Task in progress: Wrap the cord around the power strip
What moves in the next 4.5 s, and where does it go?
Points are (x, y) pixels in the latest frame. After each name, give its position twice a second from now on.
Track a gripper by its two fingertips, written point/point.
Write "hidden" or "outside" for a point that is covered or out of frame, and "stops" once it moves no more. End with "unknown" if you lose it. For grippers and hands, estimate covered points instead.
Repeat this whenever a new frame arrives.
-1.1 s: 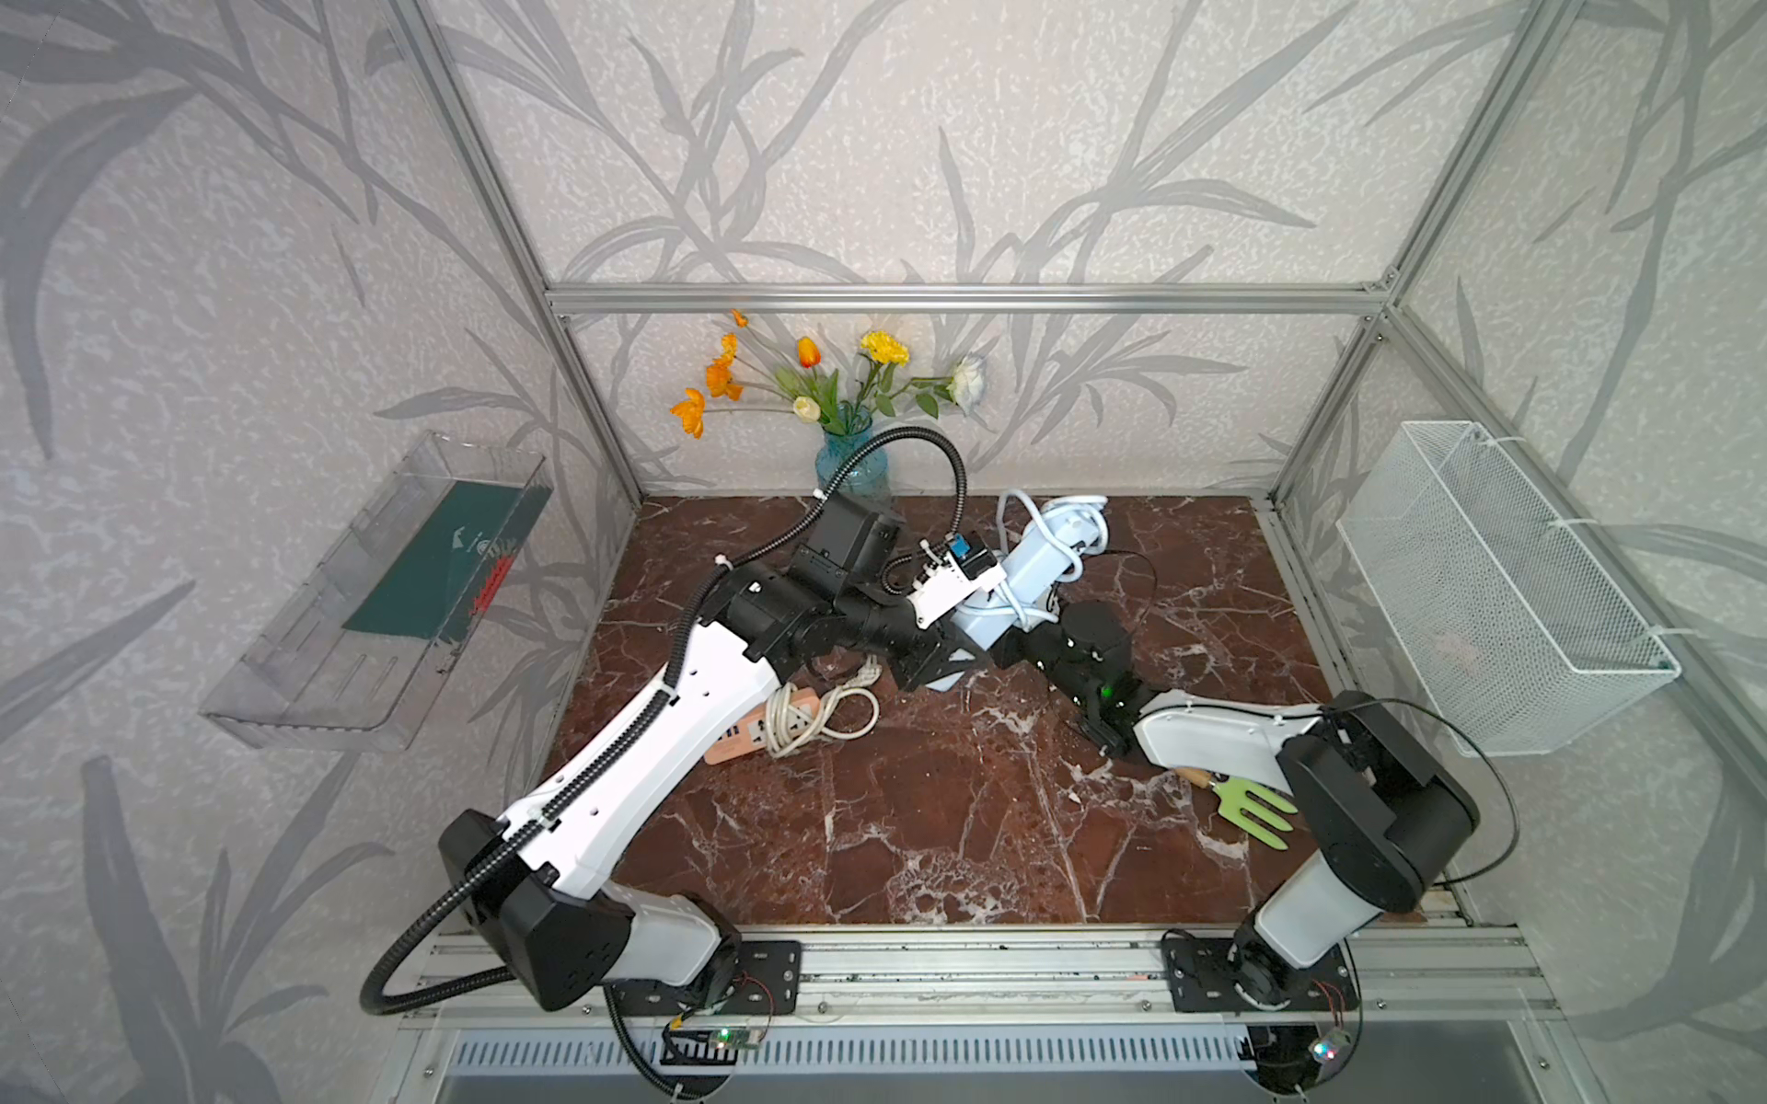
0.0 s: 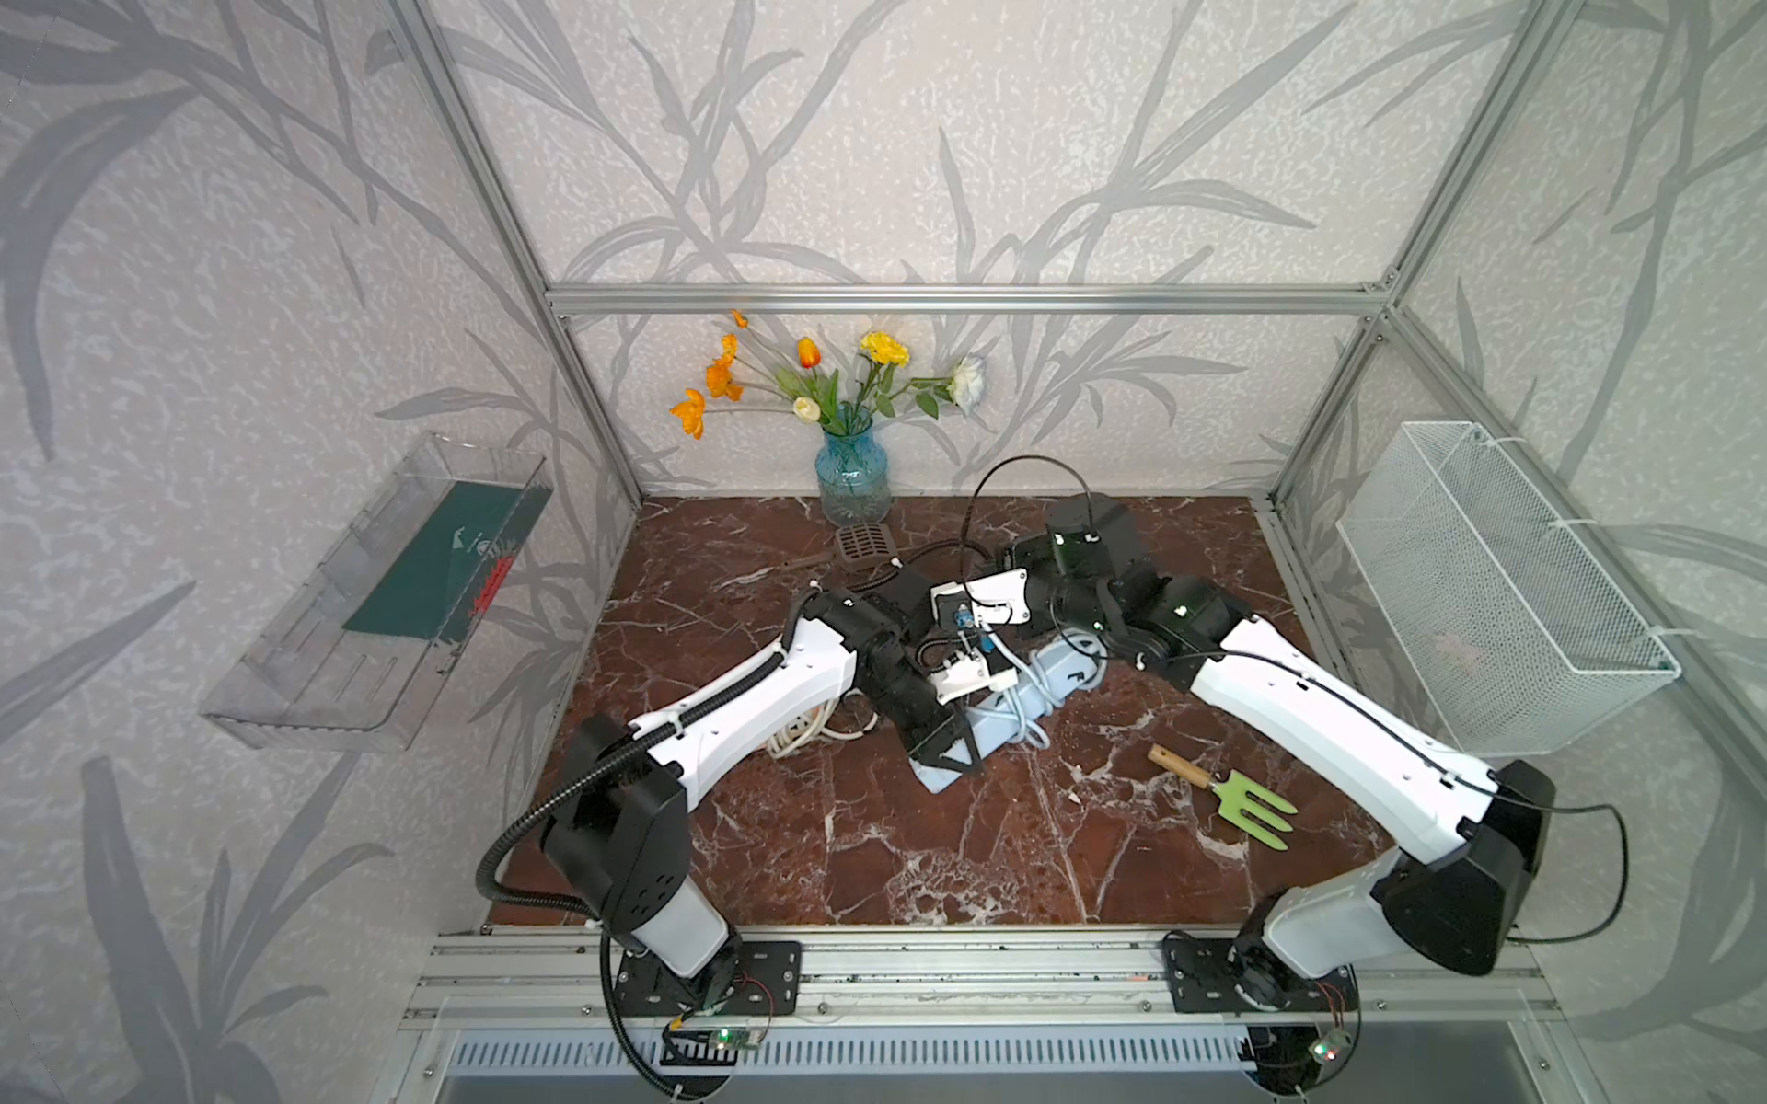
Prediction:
light blue power strip with cord: (1013, 707) (1013, 700) (1011, 650) (998, 632) (1032, 667) (1063, 676) stops
robot's left gripper: (973, 758)/(979, 771) (971, 758)/(977, 773) (971, 697)/(978, 712) (960, 675)/(971, 687) (1013, 722)/(1025, 730) (1042, 728)/(1054, 733) (974, 731)/(1013, 747) (754, 611)/(828, 625) (667, 669)/(738, 654) (676, 653)/(745, 637)
robot's right gripper: (982, 567)/(982, 562) (1017, 566)/(1018, 561) (1011, 615)/(1018, 594) (1039, 640)/(1062, 614) (1102, 621)/(1142, 606) (1127, 607)/(1172, 598) (1126, 603)/(1174, 598) (1174, 650)/(1241, 652) (1145, 637)/(1216, 635) (1140, 636)/(1209, 632)

